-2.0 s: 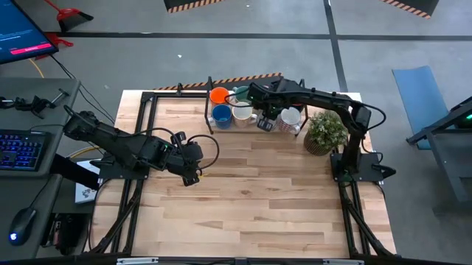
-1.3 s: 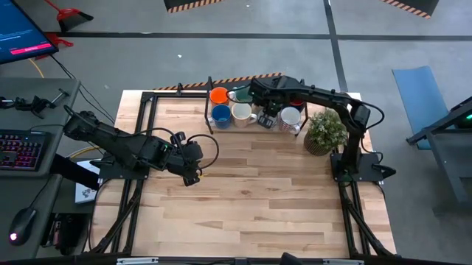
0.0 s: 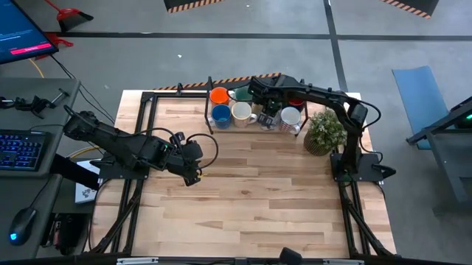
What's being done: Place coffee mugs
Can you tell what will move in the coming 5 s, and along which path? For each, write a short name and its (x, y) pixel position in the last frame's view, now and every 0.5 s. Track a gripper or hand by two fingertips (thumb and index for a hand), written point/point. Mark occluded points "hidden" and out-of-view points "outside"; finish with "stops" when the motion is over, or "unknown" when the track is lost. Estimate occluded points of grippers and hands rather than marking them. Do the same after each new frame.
robot's right gripper: (269, 112)/(270, 109) (270, 111)/(272, 108) (271, 112)/(272, 109) (271, 112)/(272, 109) (271, 112)/(272, 109) (271, 112)/(273, 110) (272, 112)/(273, 109) (271, 111)/(273, 109) (271, 112)/(274, 107) (274, 111)/(278, 107) (277, 106)/(282, 101)

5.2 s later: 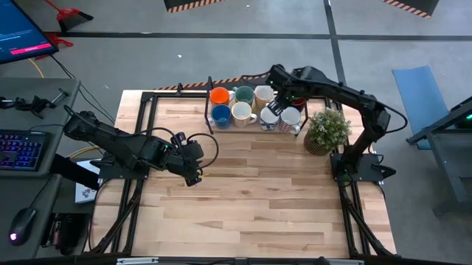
robot's right gripper: (281, 101)/(286, 96) (290, 94)/(294, 91) (291, 95)/(293, 93) (291, 98)/(293, 96) (288, 100)/(290, 98) (286, 99)/(288, 97) (285, 98)/(287, 97) (288, 97)/(290, 95) (290, 97)/(292, 95) (280, 93)/(282, 92) (264, 93)/(265, 91)

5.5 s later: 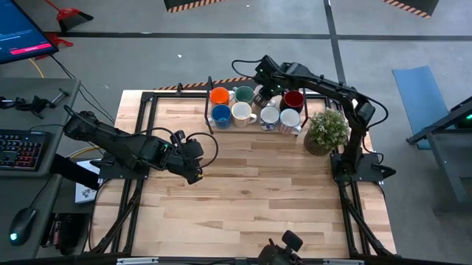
robot's right gripper: (262, 94)/(264, 92) (264, 96)/(265, 94) (263, 95)/(265, 93) (266, 97)/(268, 95) (268, 98)/(270, 96) (269, 97)/(271, 95) (269, 95)/(270, 93) (270, 91)/(271, 89) (274, 128)/(275, 126) (272, 166)/(272, 163) (275, 174)/(274, 171)

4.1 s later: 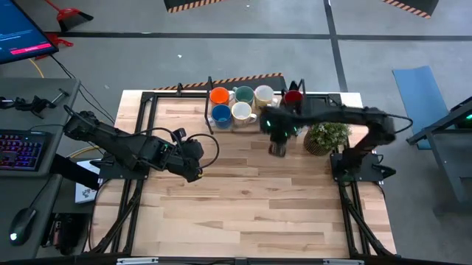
robot's left gripper: (200, 148)/(202, 155) (200, 148)/(202, 155) (200, 148)/(202, 155) (200, 148)/(202, 155) (200, 148)/(202, 155) (200, 149)/(202, 155) (200, 149)/(202, 155) (200, 149)/(202, 155) (200, 149)/(202, 155) (211, 136)/(215, 142) (200, 145)/(201, 151)
robot's right gripper: (273, 137)/(274, 134) (271, 171)/(271, 168) (276, 169)/(276, 167) (292, 171)/(291, 168) (296, 165)/(295, 162) stops

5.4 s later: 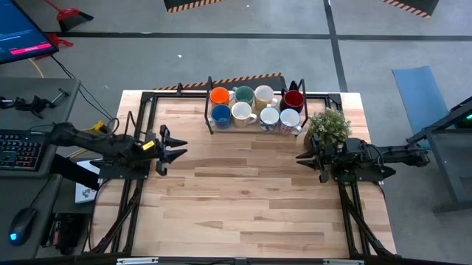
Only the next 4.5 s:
human hand: outside outside outside outside outside outside (1, 220)/(14, 209) (4, 222)/(18, 212) (7, 221)/(20, 214) (10, 219)/(21, 215)

